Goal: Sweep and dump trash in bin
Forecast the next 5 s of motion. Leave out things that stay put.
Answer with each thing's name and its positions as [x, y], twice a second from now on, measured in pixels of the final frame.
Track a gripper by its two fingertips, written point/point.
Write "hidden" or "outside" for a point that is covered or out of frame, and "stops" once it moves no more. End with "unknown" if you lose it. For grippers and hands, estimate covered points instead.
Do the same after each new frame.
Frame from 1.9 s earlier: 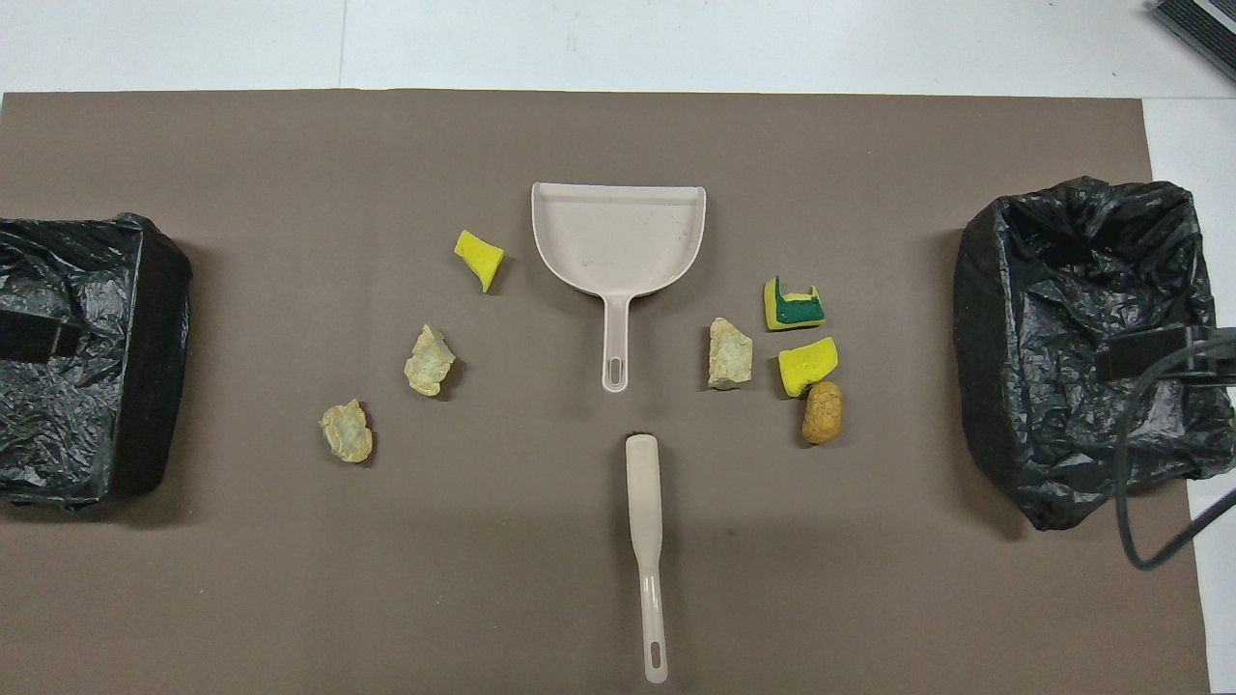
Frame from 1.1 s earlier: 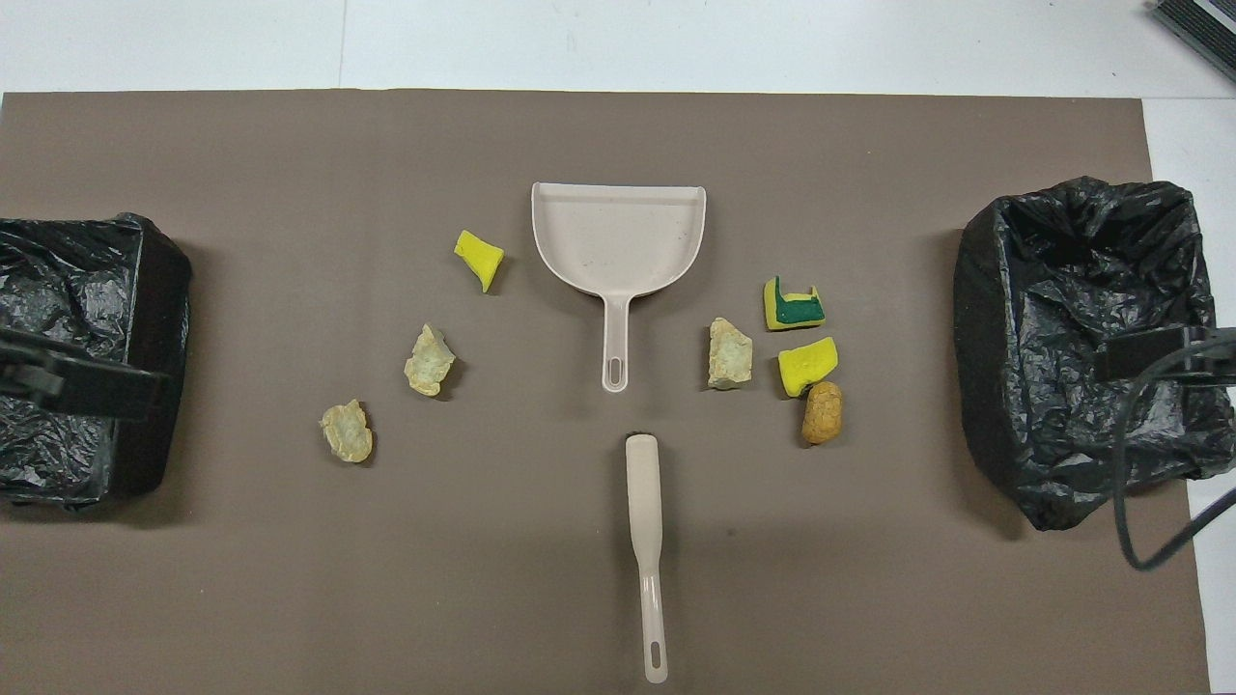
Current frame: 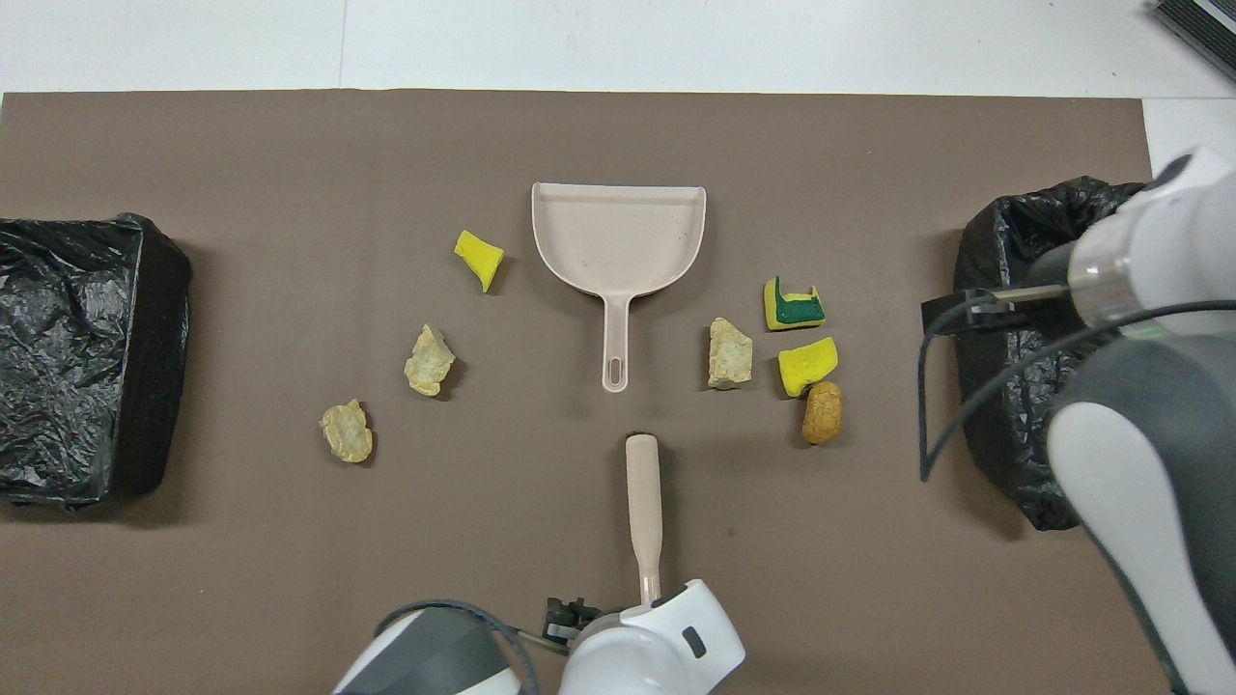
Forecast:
beige dustpan: [618, 251] [618, 251] [618, 251] [618, 251] [618, 251] [618, 251] [608, 252] [593, 268] [615, 353] [599, 396] [584, 398]
beige hand brush: [647, 550] [647, 550] [659, 550] [544, 531] [403, 492] [296, 455] [232, 440] [234, 444] [303, 451] [363, 447] [420, 453]
jagged pale bread chunk: [429, 361] [429, 361] [429, 361] [429, 361] [429, 361] [429, 361] [429, 361] [429, 361] [429, 361] [429, 361] [473, 364]
rounded pale bread chunk: [346, 430] [346, 430] [346, 430] [346, 430] [346, 430] [346, 430] [346, 430] [346, 430] [365, 433] [404, 431] [462, 440]
robot's left gripper: [666, 627]/[583, 606] [695, 628]/[625, 612] [662, 612]/[640, 609] [563, 607]/[541, 605] [420, 565]/[395, 568] [324, 513]/[299, 522] [265, 490]/[242, 501] [267, 493]/[245, 504] [335, 508]/[312, 514] [379, 505]/[356, 507] [417, 509]/[396, 508]
robot's right gripper: [1015, 317]/[922, 322] [824, 294]/[744, 288] [747, 311]/[669, 303] [684, 310]/[609, 300] [662, 317]/[590, 312] [648, 332]/[586, 330] [630, 340]/[607, 343] [688, 336]/[670, 354] [753, 376]/[747, 401] [709, 415]/[703, 439] [687, 419]/[680, 442]

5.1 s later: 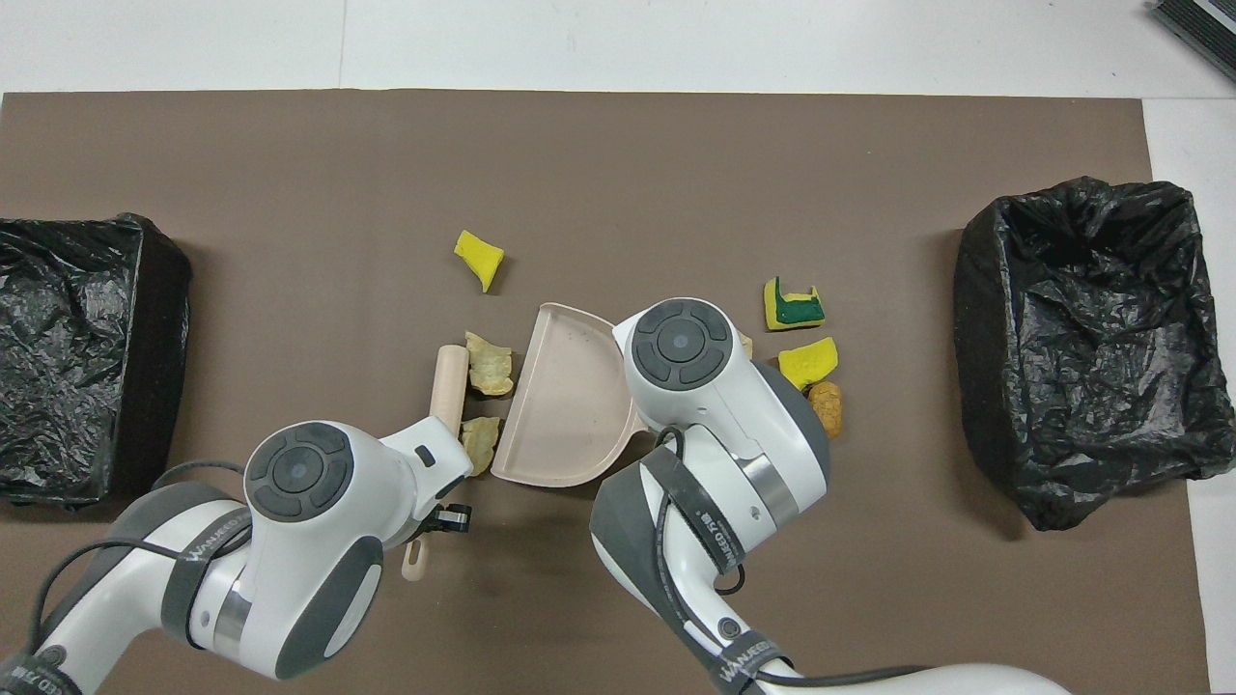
beige dustpan: [583, 398] [583, 398] [587, 389] [578, 336] [574, 313] [567, 317] [566, 319] [566, 319] [566, 319] [570, 318] [609, 315]
beige hand brush: [435, 456] [525, 484] [516, 428] [474, 336] [410, 255] [386, 222] [393, 254] [429, 298] [484, 320] [466, 307] [448, 310]
yellow sponge wedge: [479, 259] [479, 259] [479, 259] [479, 259] [479, 259] [479, 259] [482, 263] [508, 295] [552, 326] [556, 324] [593, 322]
jagged pale bread chunk: [489, 365] [588, 372] [593, 391] [593, 329] [591, 302] [583, 307] [581, 309] [581, 309] [597, 319] [601, 318] [638, 314]
rounded pale bread chunk: [477, 444] [571, 464] [552, 432] [550, 390] [547, 359] [540, 362] [539, 363] [540, 363] [543, 369] [547, 369] [584, 369]
robot's left gripper: [436, 516]/[415, 514] [513, 551]/[494, 543] [500, 496]/[480, 488] [453, 400]/[432, 391] [361, 310]/[344, 295] [330, 262]/[316, 246] [345, 290]/[333, 274] [385, 348]/[372, 333] [450, 375]/[434, 363] [450, 368]/[431, 362] [443, 368]/[423, 366]
robot's right gripper: [687, 419]/[680, 442] [687, 421]/[679, 443] [686, 419]/[677, 441] [682, 378]/[671, 400] [678, 349]/[667, 370] [668, 351]/[658, 372] [669, 352]/[659, 373] [669, 352]/[659, 373] [669, 352]/[659, 373] [669, 352]/[659, 373] [717, 343]/[709, 366]

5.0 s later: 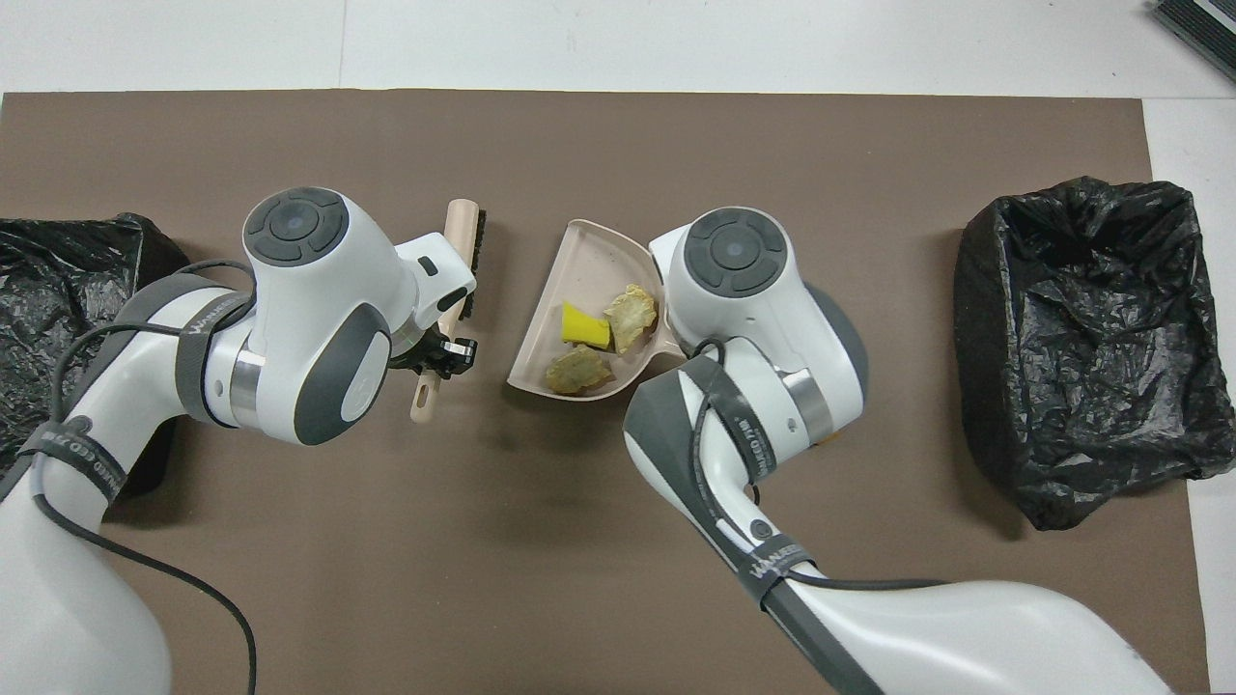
beige dustpan: [601, 317] [738, 288] [912, 277] [1122, 298] [1197, 340] [1188, 355] [1220, 347] [1069, 309] [839, 270] [699, 259] [628, 265]
beige hand brush: [446, 305] [481, 386] [547, 484] [581, 585] [583, 610] stops
yellow sponge wedge: [585, 324] [712, 292] [875, 283] [1080, 306] [1145, 352] [1053, 381] [1052, 384] [1053, 384] hidden [1053, 384] [1053, 384]
jagged pale bread chunk: [630, 317] [766, 285] [936, 281] [1146, 300] [1204, 329] [1087, 356] [1073, 350] hidden hidden [1072, 349] [1072, 349]
rounded pale bread chunk: [575, 371] [704, 343] [865, 337] [1071, 360] [1139, 406] [1054, 424] [1051, 425] [1051, 425] hidden [1051, 425] [1051, 425]
robot's left gripper: [443, 367]/[423, 365] [490, 442]/[469, 443] [561, 553]/[540, 554] [597, 664]/[575, 666] [601, 680]/[579, 683] [602, 675]/[580, 678] [600, 672]/[579, 675] [628, 662]/[562, 668] [596, 517]/[516, 516] [457, 376]/[367, 362] [275, 313]/[166, 291]
robot's right gripper: [709, 345]/[701, 367] [861, 321]/[851, 346] [1064, 327]/[1054, 354] outside outside outside outside outside [934, 361]/[910, 381] [766, 362]/[740, 370] [645, 378]/[619, 381]

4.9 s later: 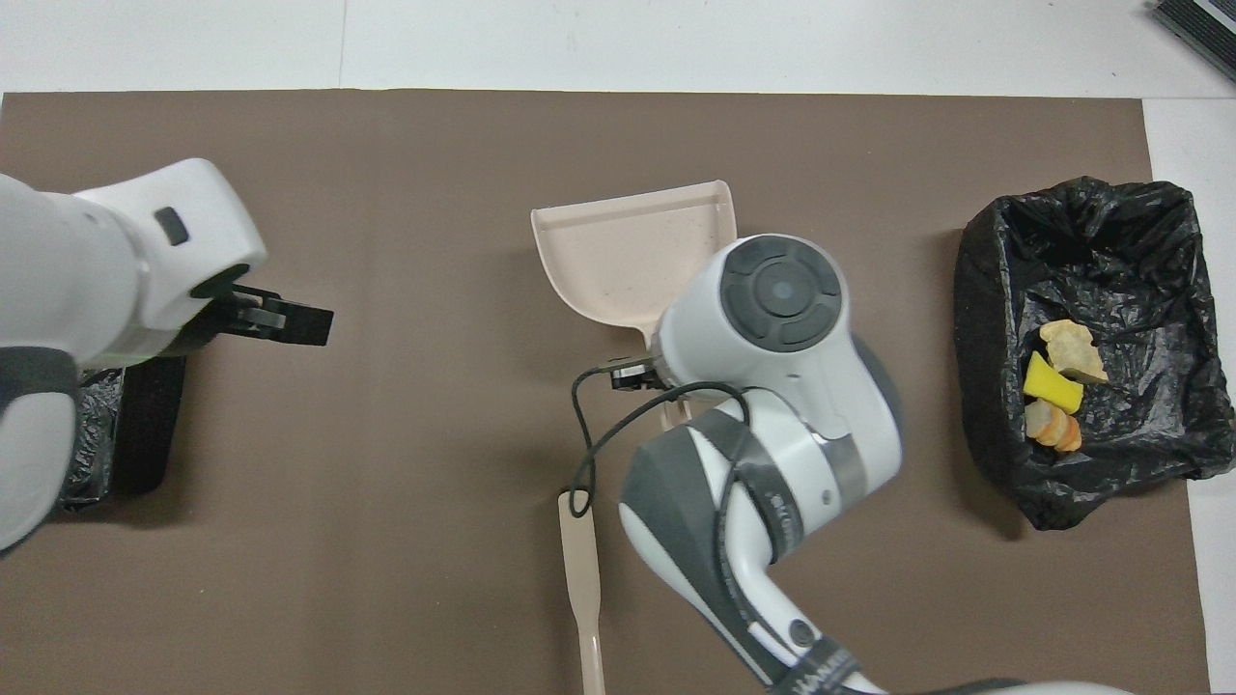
beige dustpan: [641, 265] [582, 269] [562, 273] stops
beige hand brush: [583, 602] [583, 602] [583, 602] [583, 602] [583, 602] [583, 602] [583, 602] [583, 602] [587, 599] [691, 542] [800, 464]
robot's left gripper: [309, 319]/[205, 296] [215, 302]/[103, 279] [193, 297]/[79, 271] [152, 293]/[36, 272] [147, 292]/[31, 272] [334, 281]/[233, 256] [510, 334]/[426, 314] [587, 357]/[514, 345] [594, 356]/[536, 349] [566, 342]/[542, 337] [529, 350]/[508, 336]
robot's right gripper: [678, 375]/[652, 379] [580, 370]/[556, 371] [583, 375]/[559, 375] [616, 367]/[547, 367] [692, 439]/[604, 439] [652, 611]/[570, 625] [638, 656]/[563, 674] [628, 671]/[559, 688] [606, 674]/[585, 679] [684, 642]/[662, 645] [820, 536]/[797, 536]

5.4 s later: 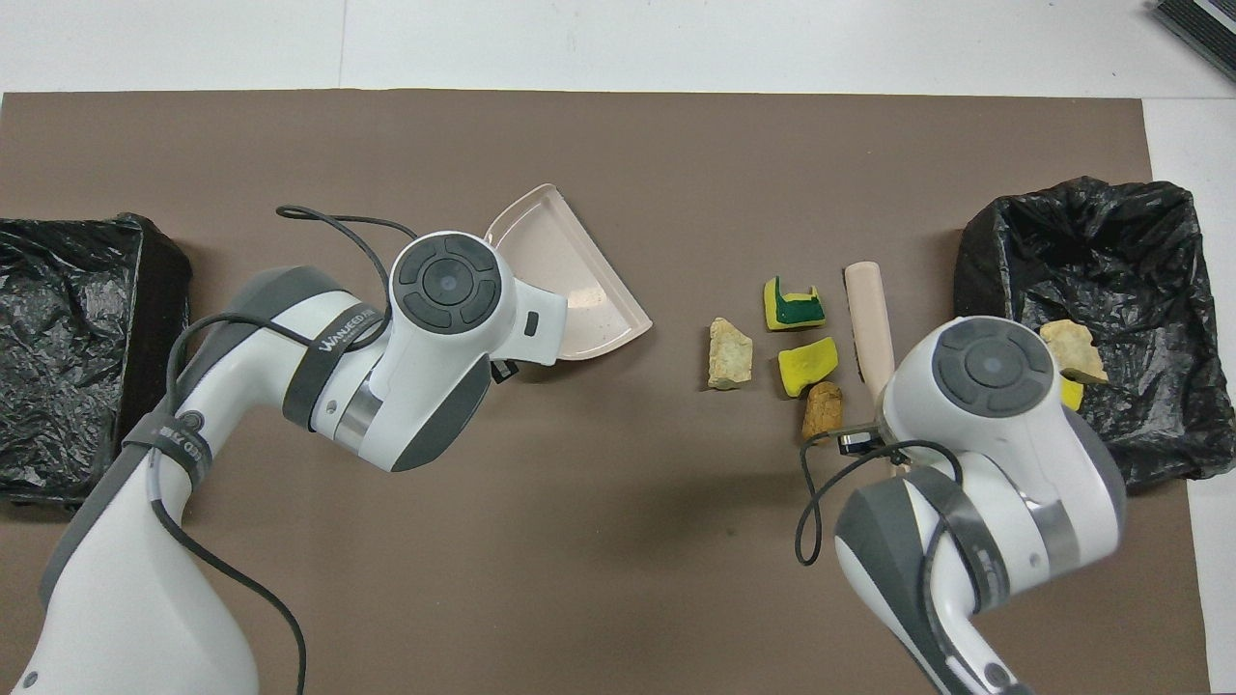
beige dustpan: [550, 288] [550, 309] [552, 334] [549, 355] [547, 364] [547, 365] [547, 365] [545, 365] [542, 364] [536, 362] [524, 358]
beige hand brush: [881, 386] [858, 382] [788, 395] [683, 403] [672, 401] [771, 412] [836, 455] [765, 460] [678, 446] [619, 435] [624, 441]
blocky pale bread chunk: [730, 355] [730, 355] [688, 370] [605, 398] [559, 410] [552, 407] [552, 407] [551, 406] [540, 400] [526, 392] [512, 385]
notched green and yellow sponge: [792, 305] [786, 306] [727, 320] [623, 345] [575, 343] [574, 320] [574, 320] [572, 319] [570, 318] [565, 316] [553, 312]
yellow sponge block: [807, 365] [801, 367] [746, 382] [646, 402] [597, 407] [595, 404] [595, 404] [594, 402] [575, 399] [554, 395] [544, 389]
brown nugget: [823, 413] [823, 413] hidden hidden hidden hidden [755, 423] [712, 419] [638, 409] [579, 400] [571, 398]
robot's left gripper: [484, 339]/[470, 318] [462, 338]/[458, 314] [461, 353]/[458, 328] [462, 380]/[460, 356] [459, 384]/[457, 360] [459, 383]/[456, 359] [458, 383]/[456, 359] [458, 382]/[456, 358] [455, 380]/[454, 356] [446, 376]/[444, 352] [437, 373]/[436, 349]
robot's right gripper: [898, 449]/[875, 452] [917, 421]/[896, 426] [826, 445]/[807, 450] [708, 470]/[689, 474] [644, 463]/[625, 466] [805, 486]/[782, 490] [894, 536]/[871, 540] [780, 532]/[760, 535] [670, 508]/[651, 509] [611, 500]/[591, 499] [649, 510]/[628, 514]

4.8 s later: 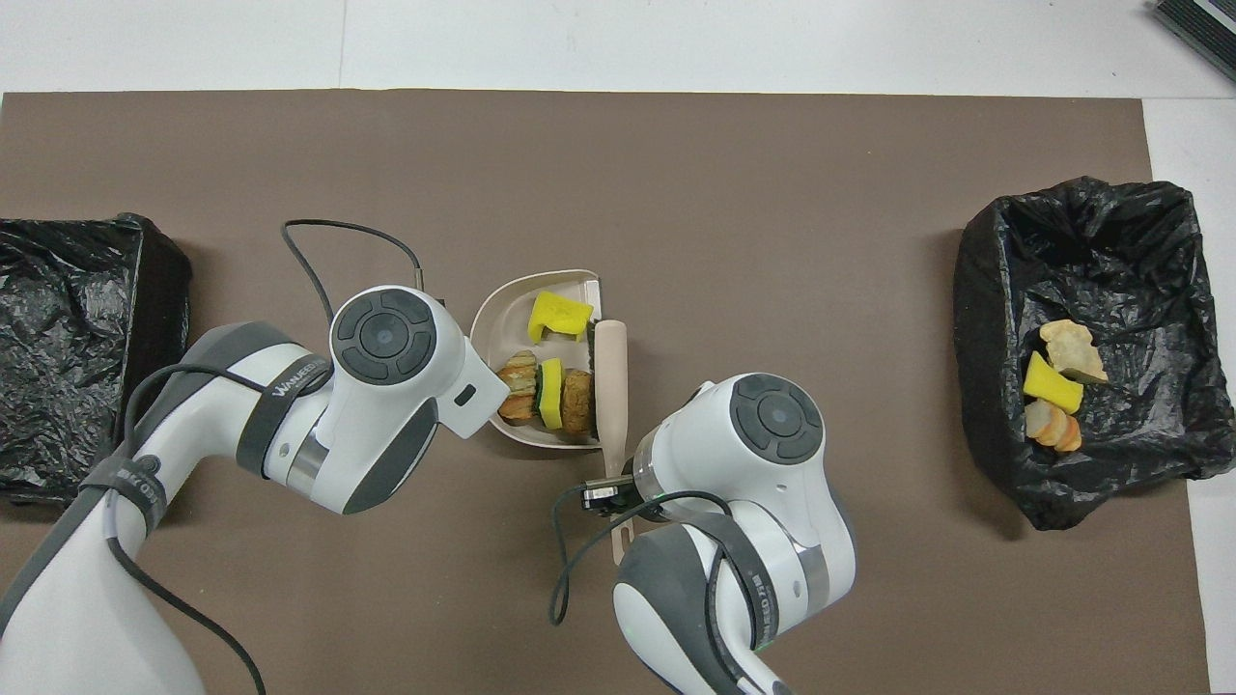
beige dustpan: [529, 361] [517, 354] [454, 328] [318, 310] [111, 298] [0, 324] [0, 329] [0, 355] hidden hidden [106, 324]
beige hand brush: [614, 436] [641, 449] [660, 493] [661, 547] stops
blocky pale bread chunk: [518, 388] [503, 381] [437, 358] [309, 346] [114, 342] hidden hidden hidden [37, 390] stops
notched green and yellow sponge: [558, 315] [544, 307] [482, 283] [348, 264] [131, 249] hidden hidden hidden [10, 322] hidden hidden
yellow sponge block: [548, 392] [536, 385] [471, 364] [346, 348] [151, 334] hidden hidden hidden [62, 376] stops
brown nugget: [575, 400] [565, 394] [503, 374] [380, 354] [188, 336] [10, 348] [2, 374] [33, 391] [100, 361] hidden hidden
robot's left gripper: [441, 374]/[440, 350] [427, 368]/[425, 344] [357, 344]/[355, 319] [205, 346]/[199, 318] outside outside outside outside outside outside outside
robot's right gripper: [623, 505]/[604, 507] [670, 517]/[649, 522] [682, 576]/[659, 577] [676, 627]/[655, 628] [675, 631]/[654, 632] [673, 626]/[652, 627] [684, 615]/[635, 618] [686, 531]/[610, 533] [752, 414]/[668, 411] [965, 350]/[870, 348] [1173, 320]/[1062, 313]

